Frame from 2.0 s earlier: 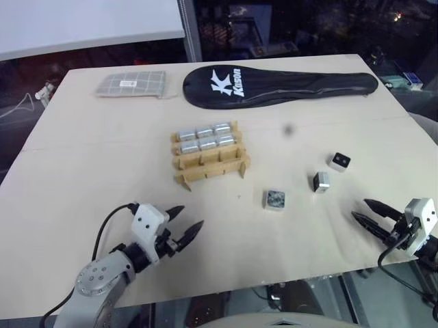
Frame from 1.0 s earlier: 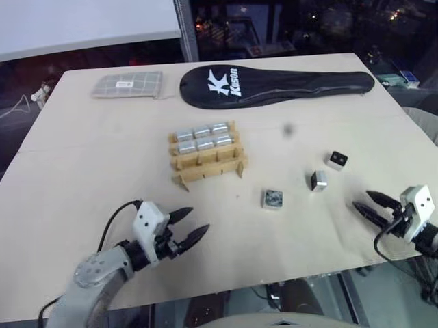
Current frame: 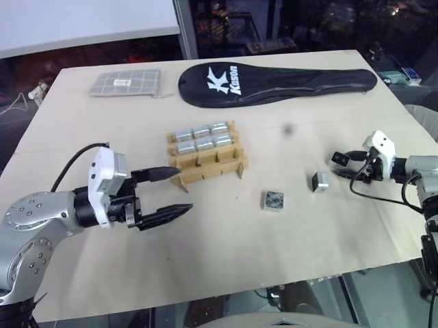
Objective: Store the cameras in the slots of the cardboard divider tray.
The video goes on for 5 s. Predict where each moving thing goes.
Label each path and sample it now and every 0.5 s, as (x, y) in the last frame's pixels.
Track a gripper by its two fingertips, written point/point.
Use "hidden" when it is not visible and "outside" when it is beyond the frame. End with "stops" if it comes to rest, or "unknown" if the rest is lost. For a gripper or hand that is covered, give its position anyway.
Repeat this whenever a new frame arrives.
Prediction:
small silver camera with black face: (339, 161) (320, 154) (246, 143) (238, 149) (236, 155) (239, 156) (238, 159) (235, 160) (210, 157) (185, 155) (190, 154)
left gripper: (181, 170)/(193, 204) (190, 159)/(202, 193) (225, 127)/(242, 153) (233, 135)/(247, 152) (233, 141)/(240, 151) (230, 140)/(239, 158) (229, 148)/(237, 163) (226, 150)/(235, 164) (204, 148)/(211, 162) (181, 147)/(188, 160) (185, 146)/(192, 159)
right gripper: (342, 154)/(332, 171) (321, 145)/(315, 162) (244, 130)/(245, 156) (236, 136)/(239, 161) (233, 141)/(239, 166) (235, 144)/(243, 168) (233, 148)/(241, 170) (234, 146)/(243, 173) (276, 165)/(281, 203) (332, 196)/(334, 235) (345, 191)/(345, 231)

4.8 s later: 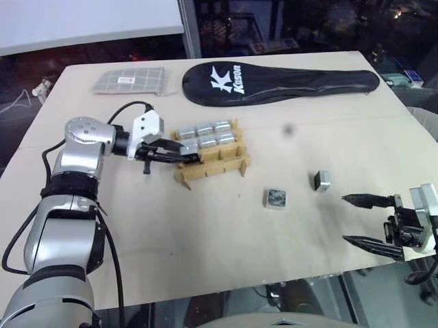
small silver camera with black face: (321, 182) (321, 182) (321, 182) (321, 182) (321, 182) (321, 182) (316, 169) (245, 159) (205, 156) (201, 157) (204, 160)
left gripper: (185, 146)/(192, 159) (185, 146)/(192, 160) (183, 150)/(190, 163) (180, 138)/(184, 160) (176, 132)/(176, 163) (171, 140)/(168, 175) (168, 144)/(164, 180) (156, 142)/(156, 177) (149, 143)/(152, 178) (146, 145)/(151, 180) (144, 145)/(149, 180)
right gripper: (342, 197)/(342, 237) (349, 182)/(348, 223) (352, 179)/(348, 220) (343, 177)/(330, 209) (336, 170)/(312, 191) (329, 174)/(310, 182) (322, 163)/(308, 169) (246, 151)/(244, 164) (201, 147)/(201, 162) (197, 147)/(196, 164) (198, 148)/(201, 168)

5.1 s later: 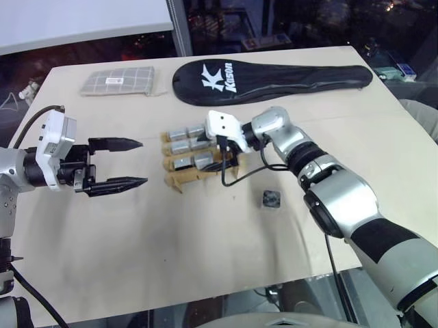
small silver camera with mottled face: (274, 200) (274, 200) (274, 200) (274, 200) (274, 200) (274, 200) (274, 200) (274, 200) (274, 200) (274, 200) (268, 189)
left gripper: (144, 145)/(149, 180) (147, 141)/(152, 176) (148, 142)/(152, 176) (149, 142)/(153, 176) (151, 145)/(154, 179) (151, 149)/(155, 183) (150, 147)/(155, 182) (159, 143)/(162, 177) (170, 142)/(171, 176) (166, 143)/(167, 176) (172, 145)/(174, 178)
right gripper: (196, 139)/(200, 170) (198, 131)/(203, 163) (199, 140)/(201, 163) (199, 148)/(198, 162) (199, 148)/(197, 163) (200, 147)/(195, 163) (200, 144)/(202, 167) (237, 149)/(238, 175) (279, 179)/(274, 204) (279, 185)/(274, 210) (273, 181)/(270, 200)

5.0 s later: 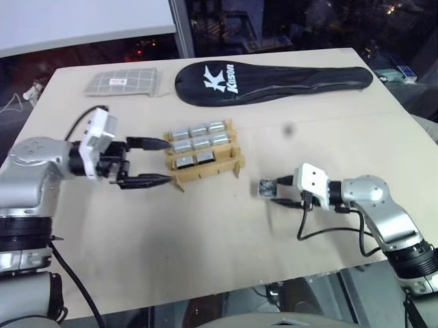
small silver camera with mottled face: (268, 189) (224, 153) (224, 153) (223, 154) (223, 154) (223, 153) (224, 150) (223, 147) (223, 144) stops
left gripper: (172, 145)/(174, 178) (216, 142)/(224, 166) (215, 145)/(223, 163) (214, 148)/(221, 159) (214, 149)/(220, 158) (214, 147)/(220, 157) (215, 144)/(221, 153) (217, 141)/(220, 150) (219, 138)/(218, 148) stops
right gripper: (273, 181)/(270, 200) (230, 141)/(231, 165) (229, 141)/(231, 165) (228, 141)/(230, 165) (228, 141)/(230, 165) (228, 140)/(231, 164) (228, 135)/(226, 171) (260, 146)/(254, 183) (301, 161)/(291, 196) (320, 167)/(305, 201) (321, 166)/(305, 200)

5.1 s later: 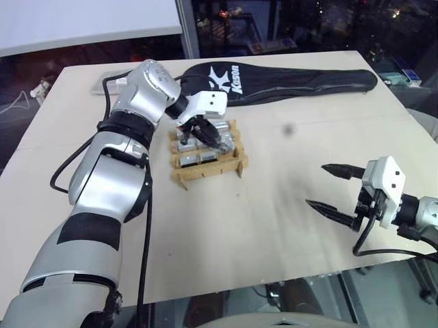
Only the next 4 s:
small silver camera with mottled face: (225, 144) (232, 152) (232, 152) (233, 152) (233, 152) (231, 148) (226, 146) (226, 145) (229, 146)
left gripper: (222, 139)/(220, 148) (221, 129)/(218, 154) (206, 120)/(204, 148) (168, 139)/(175, 174) (151, 153)/(164, 187) (151, 149)/(165, 183) (151, 148)/(166, 182) (152, 150)/(167, 184) (151, 152)/(166, 185)
right gripper: (321, 166)/(305, 200) (317, 165)/(301, 200) (307, 153)/(293, 188) (249, 130)/(246, 166) (233, 129)/(235, 163) (229, 139)/(230, 153) (225, 139)/(227, 149) (224, 138)/(227, 147) (226, 139)/(230, 149)

